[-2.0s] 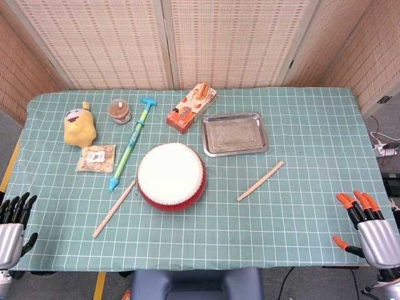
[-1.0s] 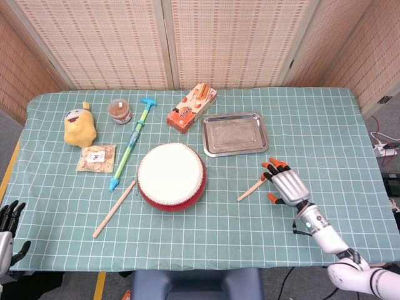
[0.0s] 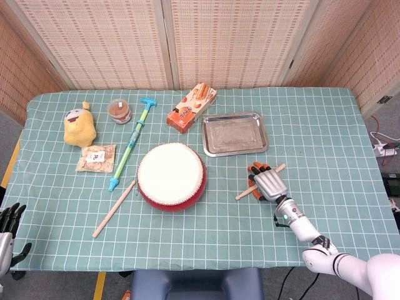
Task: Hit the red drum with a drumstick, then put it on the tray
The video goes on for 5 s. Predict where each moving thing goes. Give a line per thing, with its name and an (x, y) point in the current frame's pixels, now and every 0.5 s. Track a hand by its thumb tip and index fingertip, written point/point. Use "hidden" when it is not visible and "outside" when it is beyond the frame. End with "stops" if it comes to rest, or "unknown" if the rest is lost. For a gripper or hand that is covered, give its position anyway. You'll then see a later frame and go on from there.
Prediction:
wooden drumstick: (261, 182) (258, 175) (257, 165) (256, 162) (261, 171) (251, 170) (244, 172) (243, 174) (241, 173) (230, 167) (222, 161)
right hand: (253, 191)/(249, 182) (251, 181)/(249, 172) (259, 166)/(256, 158) (257, 162)/(250, 158) (248, 167)/(242, 162) (233, 175)/(228, 165) (228, 179)/(223, 172) (230, 181)/(225, 176) (229, 181)/(225, 176) (223, 175)/(218, 169) (217, 170)/(211, 164)

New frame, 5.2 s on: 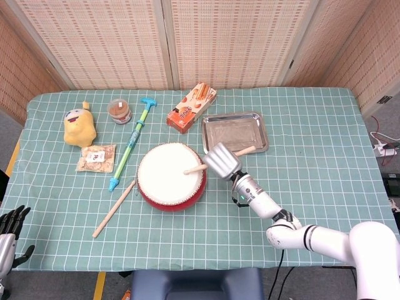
wooden drumstick: (220, 160) (220, 159) (216, 157) (217, 159) (217, 160) (215, 160) (213, 158) (212, 157) (213, 162) (221, 157) (243, 143)
right hand: (215, 169)/(209, 163) (215, 168)/(208, 162) (212, 166)/(205, 160) (212, 168)/(206, 162) (212, 170)/(206, 164) (211, 170)/(205, 164) (209, 167)/(203, 161) (209, 167)/(202, 160) (209, 171)/(202, 165) (216, 165)/(211, 158) (235, 149)/(234, 140)

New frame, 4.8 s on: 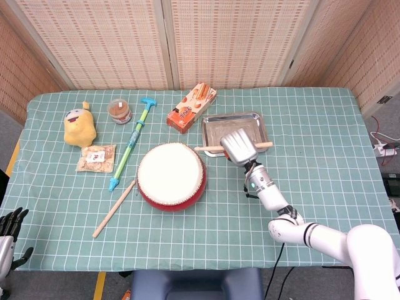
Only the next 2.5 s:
wooden drumstick: (234, 147) (248, 142) (246, 142) (241, 140) (246, 131) (241, 140)
left hand: (32, 249)/(28, 210) (28, 250)/(23, 211) (25, 250)/(20, 212) (26, 249)/(21, 211) (25, 247)/(20, 209) (33, 239)/(29, 201)
right hand: (226, 154)/(224, 146) (239, 145)/(238, 135) (239, 144)/(236, 127) (238, 146)/(232, 114) (237, 144)/(228, 109) (255, 161)/(248, 130)

